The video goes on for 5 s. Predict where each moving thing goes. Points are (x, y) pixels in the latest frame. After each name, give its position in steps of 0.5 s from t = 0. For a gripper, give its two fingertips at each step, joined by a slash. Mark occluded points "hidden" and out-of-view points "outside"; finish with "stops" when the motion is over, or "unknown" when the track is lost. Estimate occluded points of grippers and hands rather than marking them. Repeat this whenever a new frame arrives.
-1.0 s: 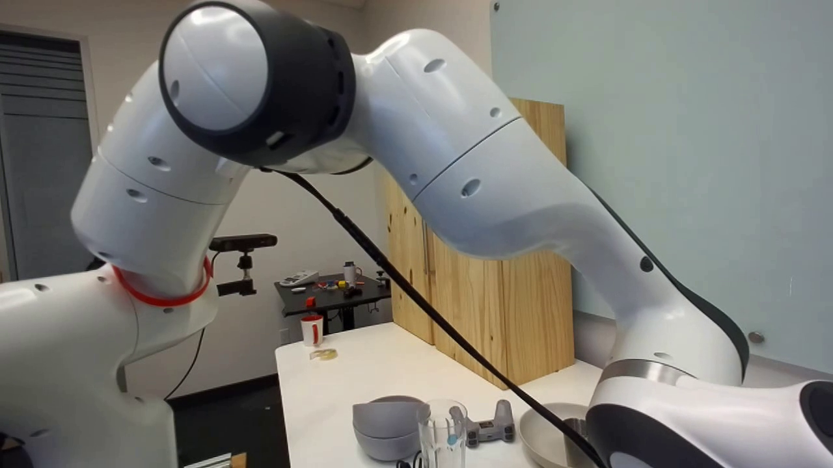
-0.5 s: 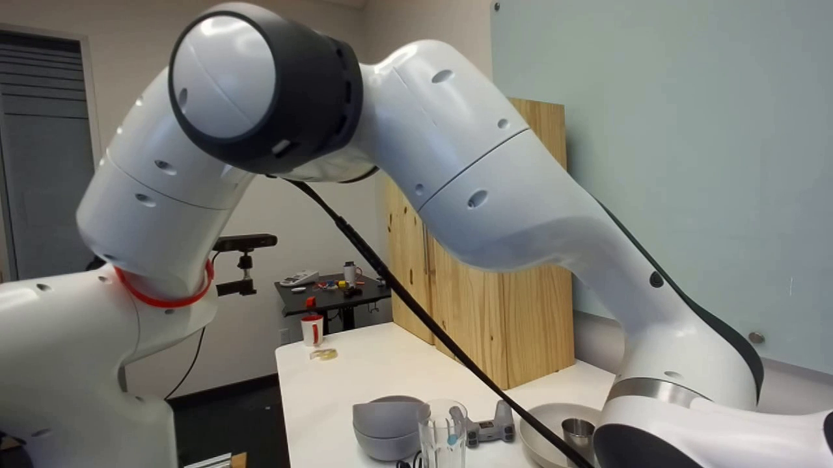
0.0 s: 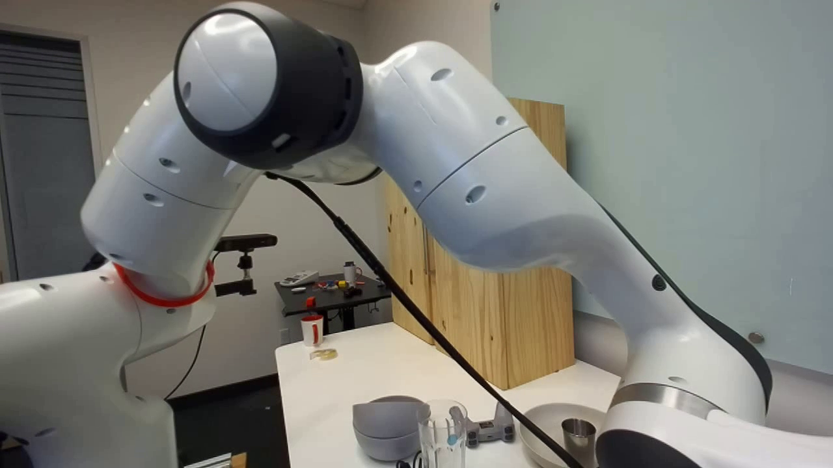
gripper: outside outside outside outside outside outside outside (823, 459)/(806, 445) (794, 452)/(779, 440) (757, 442)/(743, 432) (757, 457)/(741, 448)

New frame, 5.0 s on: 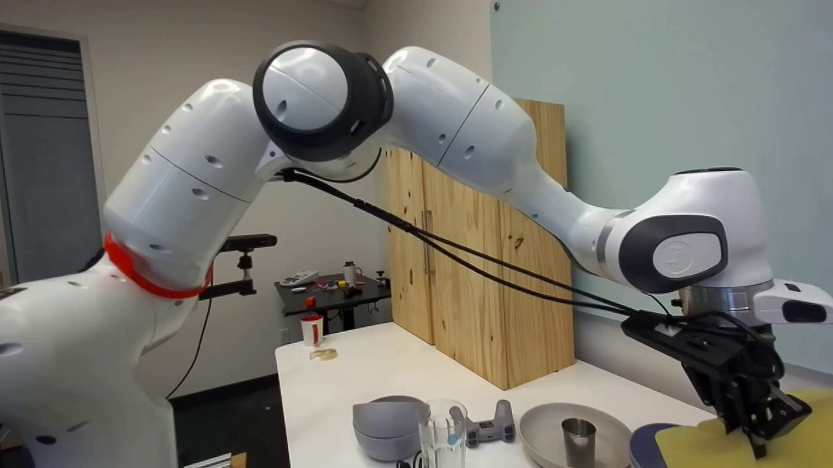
yellow cloth: (755, 442) (752, 426) (732, 430) (709, 435) (687, 439) (695, 449) (708, 455) (722, 461) (724, 463) (719, 459) (718, 454)
blue bowl: (672, 454) (672, 454) (666, 453) (660, 452) (655, 451) (657, 458) hidden hidden hidden hidden hidden
small metal cup: (579, 443) (579, 443) (574, 441) (568, 439) stops
gripper: (757, 457)/(741, 448) (753, 433)/(737, 425) (755, 406)/(740, 399) (702, 442)/(689, 432) (684, 450)/(672, 440) (689, 466)/(676, 455) outside outside outside outside/(685, 466) (731, 434)/(666, 387)

